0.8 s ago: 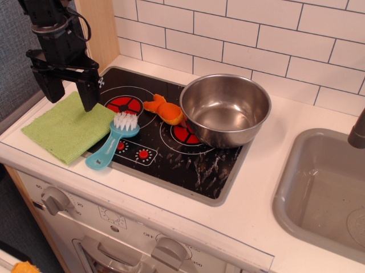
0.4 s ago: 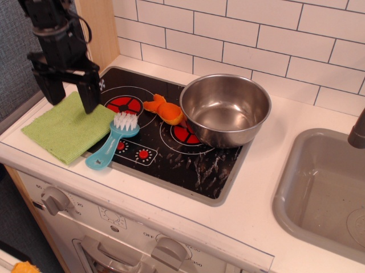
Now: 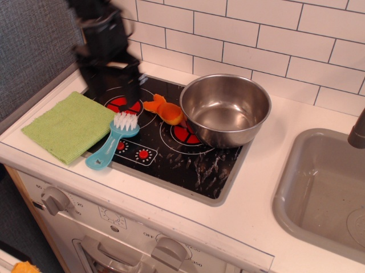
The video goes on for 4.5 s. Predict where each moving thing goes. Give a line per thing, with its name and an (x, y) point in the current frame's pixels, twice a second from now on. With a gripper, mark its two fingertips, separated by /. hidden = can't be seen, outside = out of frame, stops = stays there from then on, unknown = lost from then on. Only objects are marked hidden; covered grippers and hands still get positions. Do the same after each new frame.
steel bowl: (225, 111) (225, 111) (225, 111) (225, 111) (225, 111) (225, 111) (221, 117) (215, 87) (159, 65) (131, 68)
black robot gripper: (99, 95)/(132, 105) (150, 78)/(185, 87) (184, 84)/(217, 97) (191, 89)/(222, 105) (178, 90)/(208, 107) (170, 101)/(194, 115) (177, 108)/(185, 116) (172, 80)/(179, 85) (119, 64)/(125, 68) (93, 70)/(100, 74)

